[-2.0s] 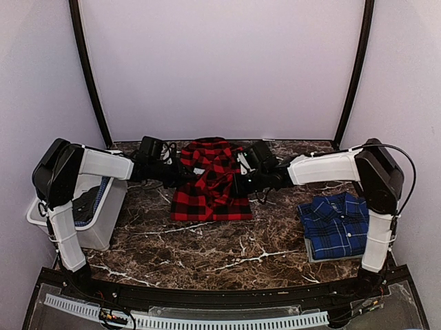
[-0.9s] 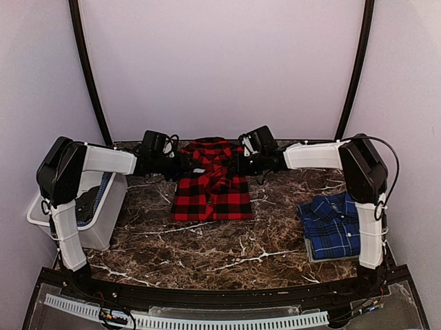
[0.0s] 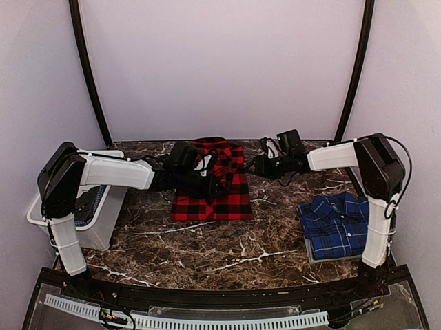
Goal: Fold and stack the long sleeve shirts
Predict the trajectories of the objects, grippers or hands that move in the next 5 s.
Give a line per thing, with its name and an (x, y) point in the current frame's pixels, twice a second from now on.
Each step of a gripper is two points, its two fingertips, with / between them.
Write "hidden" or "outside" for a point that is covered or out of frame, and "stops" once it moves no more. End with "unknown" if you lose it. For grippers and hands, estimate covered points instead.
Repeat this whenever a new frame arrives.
robot's left gripper: (223, 192)/(226, 191) (223, 191)/(227, 191) (212, 184)/(216, 183) (213, 189)/(217, 188) (213, 183)/(220, 180) (207, 175)/(217, 172) (199, 170)/(207, 167) (190, 176)/(197, 174) (181, 181)/(187, 178) (172, 210)/(178, 207) (168, 216)/(174, 214)
robot's right gripper: (245, 170)/(254, 173) (237, 169)/(243, 172) (234, 169)/(234, 169) (216, 185)/(216, 185) (238, 163)/(240, 163) (238, 166)/(243, 167) (215, 174)/(218, 174) (210, 175)/(215, 176) (214, 153)/(222, 153) (239, 187)/(245, 188) (242, 211)/(247, 211)

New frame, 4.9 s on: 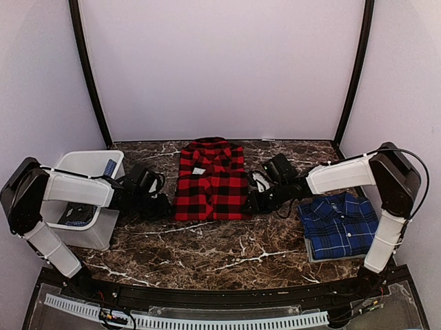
red and black plaid shirt: (212, 181) (212, 181) (212, 181) (212, 181) (213, 185) (214, 195) (216, 202) (217, 185) (219, 188) (221, 202) (223, 215)
robot's left gripper: (168, 215)/(174, 213) (168, 218)/(174, 217) (169, 219)/(175, 217) (173, 220)/(178, 219) (178, 223)/(178, 223) (173, 234)/(173, 234) (171, 224)/(171, 224) (182, 163)/(182, 163) (193, 168)/(193, 168) (190, 195)/(190, 195) (183, 191)/(183, 191)
robot's right gripper: (241, 210)/(246, 210) (247, 215)/(252, 215) (249, 216)/(254, 216) (247, 216)/(251, 216) (250, 218)/(250, 218) (256, 229)/(256, 229) (252, 220)/(252, 220) (245, 156)/(245, 156) (245, 166)/(245, 166) (258, 195)/(258, 195) (258, 185)/(258, 185)

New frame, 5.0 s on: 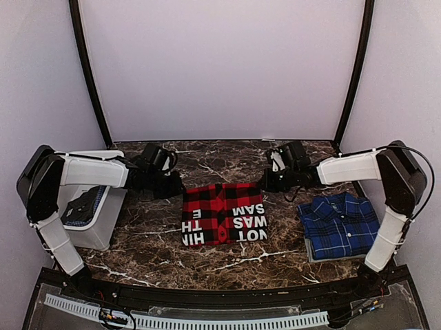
robot's left gripper: (181, 190)/(184, 189) (180, 177)/(191, 174) (193, 193)/(203, 191) (191, 205)/(199, 203) (196, 208)/(204, 207) (198, 226)/(205, 224) (195, 230)/(203, 229) (182, 225)/(191, 224) (178, 223)/(189, 220) (177, 225)/(189, 222) (181, 223)/(191, 220)
robot's right gripper: (258, 184)/(258, 184) (253, 181)/(261, 182) (219, 191)/(225, 191) (217, 196)/(222, 195) (217, 194)/(224, 193) (221, 192)/(227, 192) (235, 188)/(241, 188) (243, 191)/(250, 191) (247, 188)/(254, 189) (258, 186)/(268, 187) (267, 199)/(277, 200)

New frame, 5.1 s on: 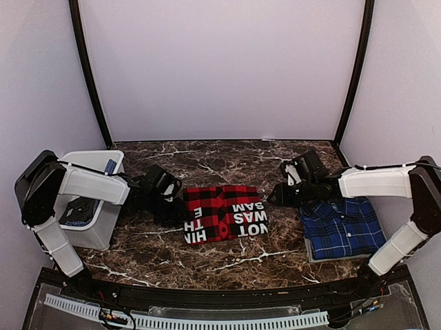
red and black plaid shirt: (225, 214) (225, 214) (225, 214) (225, 214) (224, 214) (217, 211) (206, 207) (195, 196) (193, 179) (197, 181) (200, 183)
robot's left gripper: (181, 222)/(191, 220) (184, 221)/(192, 218) (181, 221)/(190, 217) (183, 221)/(191, 217) (192, 219)/(192, 219) (182, 213)/(182, 213) (176, 197)/(176, 197) (182, 175)/(182, 175) (210, 159)/(210, 159) (216, 165)/(216, 165) (216, 165)/(216, 165)
robot's right gripper: (268, 200)/(278, 201) (268, 202)/(278, 203) (263, 209)/(272, 210) (260, 225)/(267, 224) (261, 228)/(268, 227) (252, 208)/(260, 208) (245, 215)/(246, 215) (222, 215)/(223, 215) (188, 206)/(188, 206) (190, 201)/(190, 201) (208, 197)/(211, 199)

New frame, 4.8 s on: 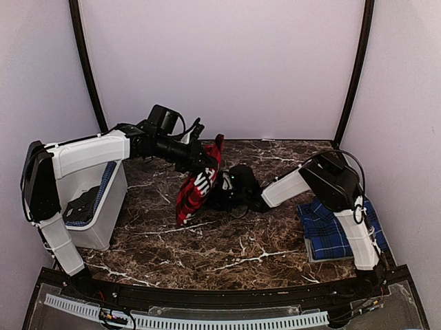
red and black plaid shirt: (200, 183) (200, 183) (213, 196) (222, 206) (222, 206) (222, 206) (222, 206) (218, 207) (213, 209) (208, 211) (207, 211)
robot's left gripper: (216, 165)/(216, 165) (217, 165)/(217, 165) (255, 193)/(267, 189) (210, 177)/(223, 173) (180, 194)/(193, 191) (181, 200)/(193, 197) (188, 206)/(196, 204) (192, 205)/(192, 205) (176, 204)/(176, 204) (166, 205)/(177, 203) (187, 200)/(191, 199)
robot's right gripper: (200, 200)/(201, 201) (226, 180)/(232, 184) (258, 156)/(272, 162) (257, 183)/(272, 187) (251, 200)/(264, 202) (250, 204)/(263, 206) (247, 205)/(259, 206) (245, 197)/(245, 197) (233, 197)/(233, 197) (240, 205)/(248, 205) (236, 200)/(240, 200)

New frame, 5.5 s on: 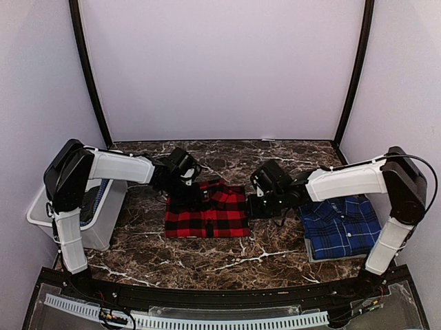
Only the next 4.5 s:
blue plaid shirt: (341, 225) (341, 225) (341, 225) (341, 225) (338, 223) (311, 204) (288, 185) (284, 181) stops
grey shirt: (341, 230) (341, 230) (341, 231) (341, 231) (337, 229) (310, 209) (288, 191) (283, 186) stops
robot's left gripper: (198, 205)/(201, 205) (194, 198)/(205, 197) (195, 186)/(209, 184) (198, 184)/(211, 182) (198, 185)/(211, 183) (197, 186)/(210, 184) (190, 191)/(203, 189) (182, 190)/(196, 189) (162, 197)/(177, 195) (160, 214)/(175, 211)
robot's right gripper: (245, 212)/(252, 212) (279, 208)/(293, 209) (299, 225)/(318, 225) (304, 235)/(319, 233) (309, 234)/(309, 234) (279, 209)/(279, 209) (254, 185)/(257, 185) (233, 166)/(246, 166) (226, 188)/(239, 189) (230, 202)/(245, 202)

